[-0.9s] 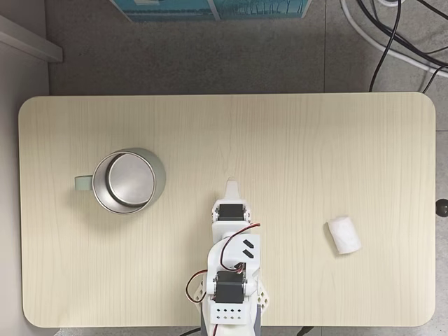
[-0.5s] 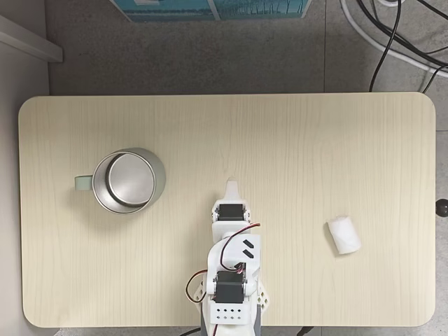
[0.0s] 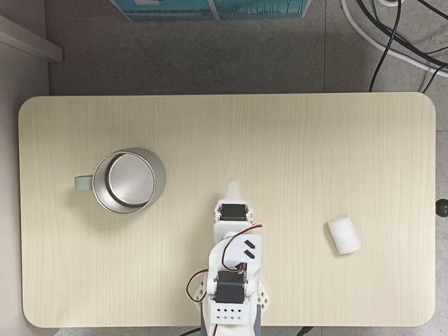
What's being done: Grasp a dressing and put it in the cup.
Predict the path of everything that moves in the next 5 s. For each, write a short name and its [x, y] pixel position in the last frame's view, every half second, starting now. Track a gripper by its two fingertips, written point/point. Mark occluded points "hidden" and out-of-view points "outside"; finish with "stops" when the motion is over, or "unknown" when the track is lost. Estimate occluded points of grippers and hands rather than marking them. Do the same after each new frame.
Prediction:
white gauze roll: [344, 234] [344, 234] [344, 234] [344, 234] [341, 235] [336, 236] [301, 222] [258, 205] [186, 198] [149, 185] [127, 178]
white robot gripper: [234, 181]/[234, 184] [261, 188]/[260, 192] [334, 214]/[320, 225] [369, 229]/[346, 245] [359, 232]/[336, 247] [348, 233]/[332, 244] [310, 218]/[300, 228] [264, 199]/[260, 209] [187, 191]/[189, 201] [145, 178]/[151, 191] [120, 170]/[129, 185]

